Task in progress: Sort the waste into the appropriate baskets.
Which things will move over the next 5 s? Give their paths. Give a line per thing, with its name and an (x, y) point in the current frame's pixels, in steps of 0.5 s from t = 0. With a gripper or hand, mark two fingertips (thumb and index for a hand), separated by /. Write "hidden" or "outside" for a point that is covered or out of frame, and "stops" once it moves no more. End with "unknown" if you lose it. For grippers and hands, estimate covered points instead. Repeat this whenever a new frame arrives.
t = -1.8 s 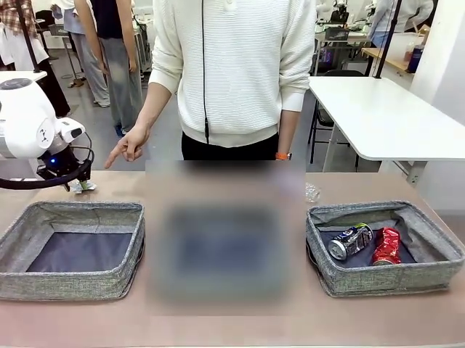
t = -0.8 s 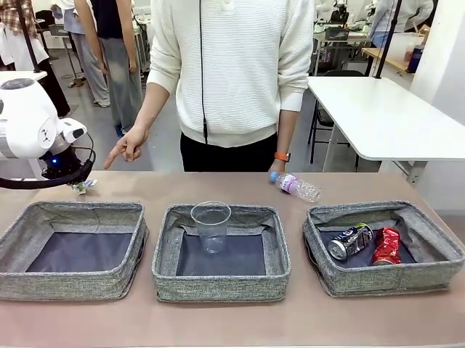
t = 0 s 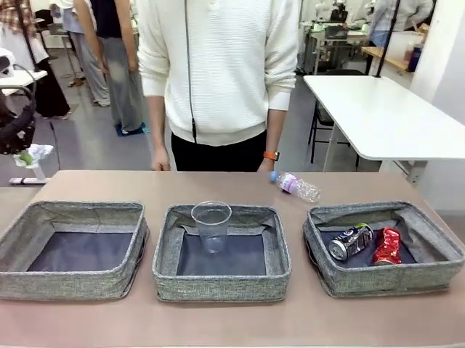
crumpled white paper: (33, 154) (31, 165) (102, 147) (243, 104) (243, 82) (222, 81) (209, 36) (214, 41) stops
hand on the left: (168, 174)/(161, 183) (164, 176)/(158, 185) (165, 177)/(160, 186) (169, 177)/(163, 186) (178, 177)/(172, 185) (190, 176)/(185, 185) (192, 176)/(186, 185) (190, 176)/(184, 185) (190, 176)/(184, 185) (188, 172)/(181, 181) (179, 153)/(166, 160)
hand on the right: (257, 176)/(262, 186) (248, 174)/(254, 183) (251, 175)/(256, 185) (254, 175)/(259, 184) (261, 176)/(266, 185) (271, 178)/(276, 187) stops
robot's left gripper: (27, 163)/(24, 164) (25, 171)/(21, 172) (93, 154)/(89, 155) (236, 109)/(231, 110) (228, 94)/(223, 95) (213, 87)/(209, 87) (201, 45)/(196, 46) (206, 49)/(201, 49) stops

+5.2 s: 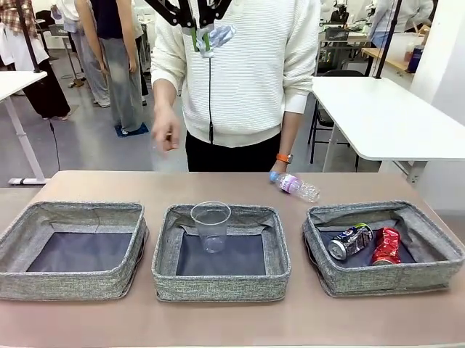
crumpled white paper: (214, 39) (195, 52) (175, 64) (136, 106) (93, 154) (49, 203) (46, 233) (43, 262) (41, 274) stops
hand on the left: (175, 146)/(160, 152) (161, 155)/(138, 163) (147, 164)/(116, 174) (145, 166)/(111, 176) (145, 167)/(112, 177) (145, 167)/(112, 177) (160, 162)/(142, 172) (175, 157)/(172, 167) (176, 166)/(173, 176) (168, 174)/(162, 184) (167, 175)/(162, 185)
hand on the right: (270, 178)/(275, 187) (269, 178)/(274, 187) (268, 178)/(273, 187) (268, 177)/(273, 187) (268, 177)/(273, 187) (267, 177)/(272, 186) (263, 177)/(268, 186) (258, 176)/(263, 186) (250, 175)/(255, 184) stops
robot's left gripper: (205, 47)/(201, 48) (205, 47)/(201, 48) (186, 61)/(181, 61) (39, 180)/(35, 180) (37, 201)/(33, 201) (58, 194)/(13, 198) (55, 196)/(17, 199) (86, 147)/(46, 168) (74, 93)/(70, 140) outside outside

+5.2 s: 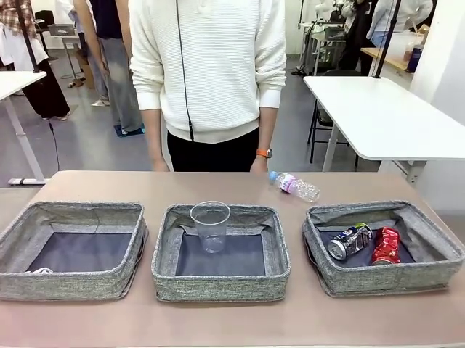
hand on the left: (169, 175)/(163, 185) (182, 174)/(176, 184) stops
hand on the right: (250, 175)/(255, 184) (262, 169)/(267, 178) (273, 146)/(275, 157) (272, 139)/(288, 155) (270, 138)/(287, 155) stops
robot's right gripper: outside outside outside outside outside (361, 169)/(324, 169) (362, 177)/(326, 183) (344, 178)/(322, 193) (323, 163)/(302, 174) (299, 177)/(283, 189) (301, 182)/(285, 194)

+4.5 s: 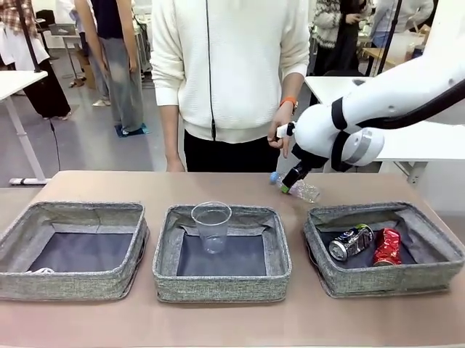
clear plastic bottle with blue cap: (296, 187) (293, 188) (293, 188) (294, 186) (296, 185) (326, 168) (348, 146) (337, 153) (300, 129) (248, 87) (217, 41)
hand on the left: (185, 173)/(178, 183) (184, 173)/(177, 183) (184, 173)/(177, 183) (184, 173)/(177, 183) (184, 173)/(177, 183) (182, 174)/(175, 183) (174, 175)/(169, 184) (167, 175)/(161, 184) stops
hand on the right: (270, 140)/(286, 157) (269, 139)/(284, 157) (268, 139)/(284, 157) (267, 139)/(283, 157) (267, 139)/(283, 157) (263, 145)/(264, 153) (263, 173)/(269, 182) (254, 173)/(259, 182) (249, 173)/(255, 182) stops
robot's right gripper: (299, 177)/(283, 189) (301, 182)/(285, 194) (304, 185)/(288, 195) (296, 195)/(292, 197) (301, 192)/(295, 195) (315, 186)/(315, 186) (341, 162)/(341, 162) (322, 177)/(322, 177) (288, 155)/(288, 155) (220, 120)/(220, 120) (206, 78)/(206, 78)

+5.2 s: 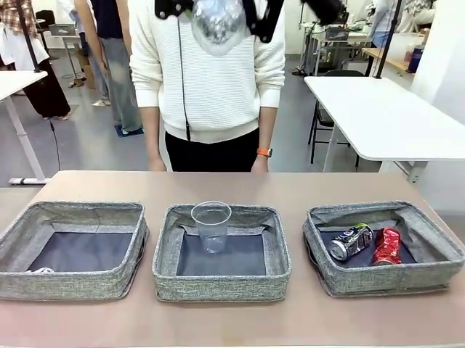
clear plastic bottle with blue cap: (219, 20) (219, 20) (222, 41) (219, 32) (217, 26) (217, 26) (217, 26) (217, 26) (244, 103) (264, 159) (260, 184)
hand on the left: (166, 173)/(160, 183) (179, 175)/(173, 184) (190, 175)/(184, 184) stops
hand on the right: (251, 175)/(257, 183) (263, 175)/(269, 184) (273, 177)/(278, 186) (273, 176)/(278, 185) (264, 167)/(267, 174) (243, 148)/(246, 161) (234, 148)/(242, 169) (234, 153)/(245, 175) stops
robot's right gripper: (207, 58)/(207, 58) (208, 59)/(208, 59) (213, 80)/(213, 80) (207, 66)/(207, 66) (207, 66)/(207, 66) (207, 66)/(207, 66) (207, 66)/(207, 66) (207, 66)/(207, 66) (237, 145)/(237, 145) (259, 185)/(259, 185) (269, 185)/(239, 188)

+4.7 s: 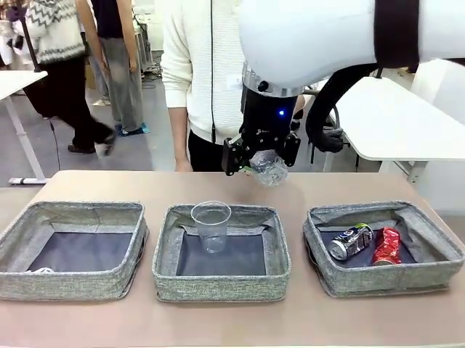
clear plastic bottle with blue cap: (265, 162) (257, 199) (249, 236) (229, 245) (225, 250) stops
clear plastic cup: (211, 227) (210, 225) (208, 223) (203, 223) stops
hand on the left: (192, 175)/(186, 184) (191, 175)/(185, 184) (190, 175)/(185, 184) (187, 174)/(181, 183) (175, 175)/(169, 184) (166, 175)/(160, 185) stops
hand on the right: (237, 153)/(248, 175) (236, 153)/(248, 175) (235, 153)/(248, 175) (237, 153)/(248, 175) (232, 161)/(237, 169) (256, 173)/(262, 182) (250, 174)/(256, 183) stops
robot's right gripper: (255, 186)/(255, 186) (272, 183)/(236, 187) (275, 183)/(232, 187) (277, 182)/(232, 186) (288, 171)/(241, 169) (426, 162)/(388, 123) (455, 177)/(420, 134) (463, 165)/(456, 107) outside stops

